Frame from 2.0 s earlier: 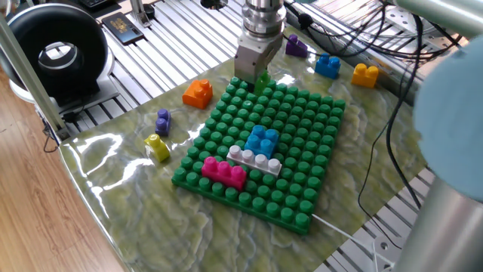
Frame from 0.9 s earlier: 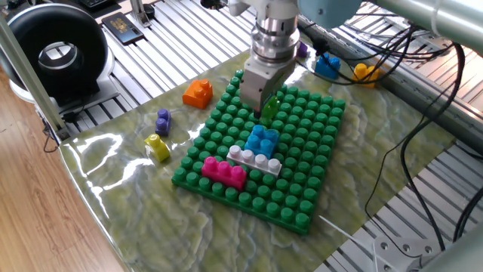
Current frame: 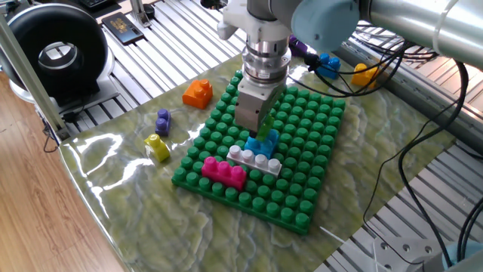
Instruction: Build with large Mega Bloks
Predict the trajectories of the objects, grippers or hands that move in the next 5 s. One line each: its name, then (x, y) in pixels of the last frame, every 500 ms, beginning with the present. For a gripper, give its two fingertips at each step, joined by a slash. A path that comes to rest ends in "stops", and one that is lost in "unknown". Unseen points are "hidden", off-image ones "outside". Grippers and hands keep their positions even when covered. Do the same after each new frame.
light green two-stud block: (265, 127) (264, 128) (262, 129) (261, 131) (259, 131) (259, 132) (261, 135) (264, 137) (264, 138) (264, 135) (263, 133)
gripper: (258, 126)/(260, 124) (254, 124)/(255, 122) (252, 124)/(254, 122) (252, 128)/(254, 126) (250, 129)/(251, 127) (253, 131)/(254, 129) (255, 133)/(256, 131) (257, 136)/(258, 133) (254, 142)/(261, 130) (254, 138)/(262, 126) (253, 135)/(261, 122)

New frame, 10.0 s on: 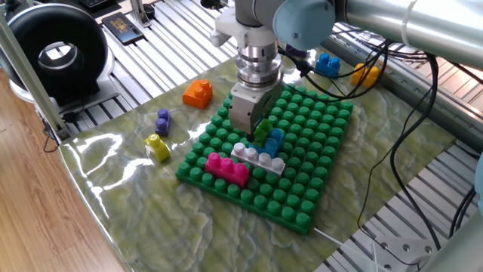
gripper: (250, 139)/(263, 121) (248, 137)/(264, 113) (243, 126)/(257, 108) (241, 118)/(256, 100) (242, 102)/(244, 100) (233, 97)/(234, 95) (223, 94)/(225, 92) (224, 95)/(226, 94) (230, 96)/(232, 94) (224, 93)/(225, 92) (201, 93)/(202, 91)

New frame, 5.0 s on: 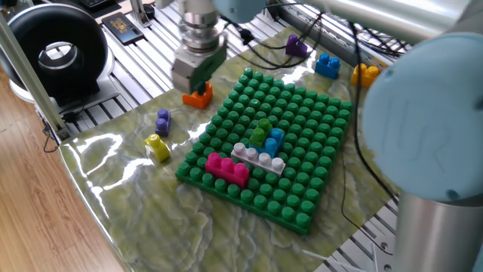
gripper: (200, 93)/(202, 91) (178, 100)/(180, 99) (175, 108)/(177, 107) (175, 113)/(177, 111) (154, 130)/(161, 125) (144, 136)/(158, 127) (138, 137)/(156, 127) (142, 140)/(157, 131) (151, 143)/(159, 139) (155, 143)/(159, 141) (155, 141)/(157, 140)

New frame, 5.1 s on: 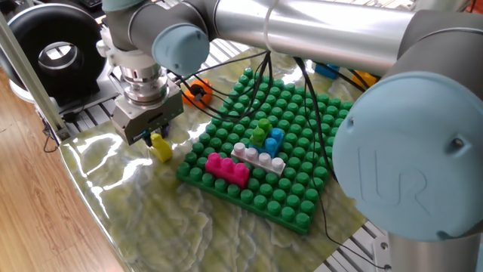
lime yellow block: (160, 147) (167, 134) (183, 126) (203, 116) (211, 112) (212, 113) (212, 113) (211, 113) (212, 114) (212, 117) (214, 113)
gripper: (155, 141)/(157, 140) (158, 134)/(161, 132) (174, 117)/(176, 115) (194, 105)/(196, 104) (213, 106)/(213, 104) (213, 108)/(213, 106) (210, 108)/(211, 107) stops

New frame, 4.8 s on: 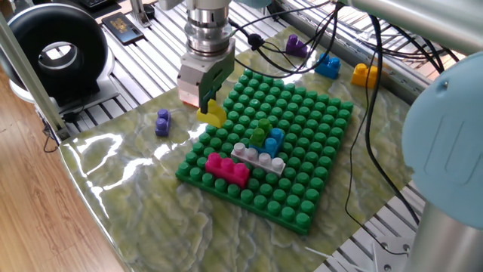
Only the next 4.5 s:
lime yellow block: (211, 115) (219, 109) (242, 100) (254, 96) (267, 98) (270, 103) (271, 104) (269, 105) (265, 106) (261, 106)
gripper: (207, 109)/(209, 107) (211, 105)/(213, 103) (236, 94)/(238, 92) (249, 90)/(250, 88) (262, 92)/(263, 90) (266, 97)/(267, 96) (266, 99)/(267, 97) (266, 99)/(267, 98) (266, 98)/(268, 96) (261, 99)/(262, 97)

